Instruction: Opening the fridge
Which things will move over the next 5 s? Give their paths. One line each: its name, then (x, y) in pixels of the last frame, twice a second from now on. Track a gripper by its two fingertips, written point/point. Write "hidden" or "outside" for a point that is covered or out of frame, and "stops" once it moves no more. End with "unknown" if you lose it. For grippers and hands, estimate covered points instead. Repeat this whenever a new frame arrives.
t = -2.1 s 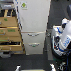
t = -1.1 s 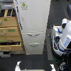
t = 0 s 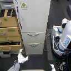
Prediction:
left gripper: (23, 49)/(28, 55) (23, 43)/(28, 48) (22, 36)/(28, 39) (22, 32)/(28, 34) (19, 28)/(26, 30) (18, 24)/(24, 26) (17, 22)/(23, 24) (16, 19)/(22, 21) (16, 19)/(22, 20) (18, 20)/(23, 21) (19, 22)/(23, 22)

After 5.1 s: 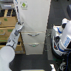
white fridge door with green sticker: (33, 14) (33, 14) (33, 14) (33, 14) (33, 15) (32, 18) (34, 22) (40, 26) (49, 27) (57, 26) (59, 25)
left gripper: (19, 23)/(23, 22) (19, 23)/(22, 22) (20, 23)/(21, 22) (20, 23)/(21, 22) (20, 24)/(21, 24) (16, 26)/(17, 26) (9, 42)/(11, 42) outside outside (4, 48)/(10, 52) (10, 42)/(15, 44)

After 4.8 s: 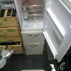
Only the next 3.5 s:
white fridge door with green sticker: (59, 26) (60, 24) (61, 24) (62, 23) (63, 22) (63, 22) (62, 22) (62, 23)
left gripper: (7, 46)/(13, 48) (13, 36)/(18, 38) (27, 27)/(32, 31) (44, 26)/(49, 31) (63, 28)/(67, 36) (65, 35)/(69, 44) (63, 42)/(65, 52) (58, 48)/(59, 59)

